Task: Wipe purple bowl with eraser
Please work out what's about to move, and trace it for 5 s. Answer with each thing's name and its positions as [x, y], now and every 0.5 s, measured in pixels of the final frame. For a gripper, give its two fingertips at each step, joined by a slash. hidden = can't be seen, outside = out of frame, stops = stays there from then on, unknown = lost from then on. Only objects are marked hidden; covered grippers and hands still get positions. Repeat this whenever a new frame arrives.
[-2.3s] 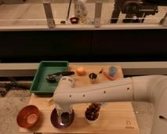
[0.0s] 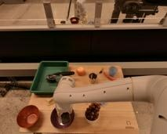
dark eraser: [65, 118] [65, 117] [65, 116] [65, 115] [64, 119] [63, 123] [65, 123] [63, 123] [60, 123] [59, 123] [59, 120]
robot's right gripper: [64, 112]/[63, 113] [62, 114]/[61, 115] [62, 113]/[61, 113] [63, 110]/[62, 111] [58, 112]/[57, 113] [59, 119]/[57, 119] [63, 118]/[62, 118] [59, 112]/[58, 112] [53, 115]/[52, 116] [58, 118]/[57, 119] [67, 113]/[66, 113]

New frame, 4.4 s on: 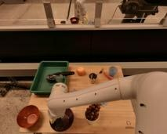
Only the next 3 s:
dark eraser: [58, 123] [59, 121] [60, 118] [59, 119] [64, 121] [67, 121] [66, 119]
purple bowl: [62, 120] [62, 119] [63, 118] [64, 118] [64, 119] [65, 119] [65, 117]
robot's right gripper: [56, 119]/[55, 119] [66, 114]/[65, 115] [62, 111]/[61, 112] [55, 113]/[53, 114] [63, 117]/[62, 118] [66, 116]/[65, 117] [61, 113]/[60, 114]

